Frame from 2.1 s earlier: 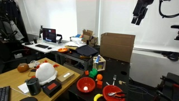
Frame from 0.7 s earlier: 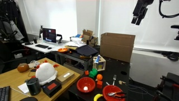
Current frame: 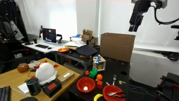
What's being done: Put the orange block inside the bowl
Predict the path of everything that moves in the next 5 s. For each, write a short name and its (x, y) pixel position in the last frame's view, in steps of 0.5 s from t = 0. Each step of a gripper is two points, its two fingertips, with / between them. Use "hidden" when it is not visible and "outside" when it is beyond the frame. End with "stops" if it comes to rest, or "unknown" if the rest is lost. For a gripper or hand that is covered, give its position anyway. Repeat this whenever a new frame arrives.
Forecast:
gripper: (134, 32)/(130, 31) (125, 48)/(121, 50) (119, 62)/(114, 66) (111, 70)/(106, 74) (106, 77)/(100, 82) (104, 74)/(100, 79) (104, 76)/(100, 81) (105, 80)/(102, 85) (103, 81)/(100, 86) (102, 80)/(99, 85) (102, 79)/(99, 84)

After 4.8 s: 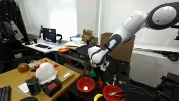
orange block: (100, 84) (100, 84) (100, 84) (100, 84) (100, 84) (100, 84) (99, 83) (99, 80) (98, 78) (95, 79) (91, 81)
gripper: (102, 79)/(99, 85) (103, 78)/(100, 84) (104, 80)/(101, 86) (101, 79)/(98, 85) (100, 80)/(97, 85) (100, 82)/(98, 86) (100, 82)/(98, 85) (100, 79)/(98, 82) (100, 76)/(97, 80) (97, 77)/(95, 80) (92, 81)/(89, 84)

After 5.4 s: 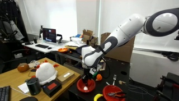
white ball: (86, 89) (85, 88) (85, 88) (85, 88) (86, 88) (85, 88) (84, 88) (83, 87) stops
gripper: (90, 82)/(87, 85) (88, 81)/(85, 84) (89, 80)/(86, 83) (89, 80)/(87, 84) (90, 78)/(86, 84) (90, 76)/(85, 81) (92, 72)/(87, 77) (97, 70)/(92, 75) (101, 68)/(96, 73) (103, 65)/(98, 69) (106, 60)/(101, 64)

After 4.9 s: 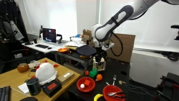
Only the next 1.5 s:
gripper: (105, 61)/(100, 65) (108, 56)/(104, 61) (117, 51)/(112, 55) (125, 47)/(122, 50)

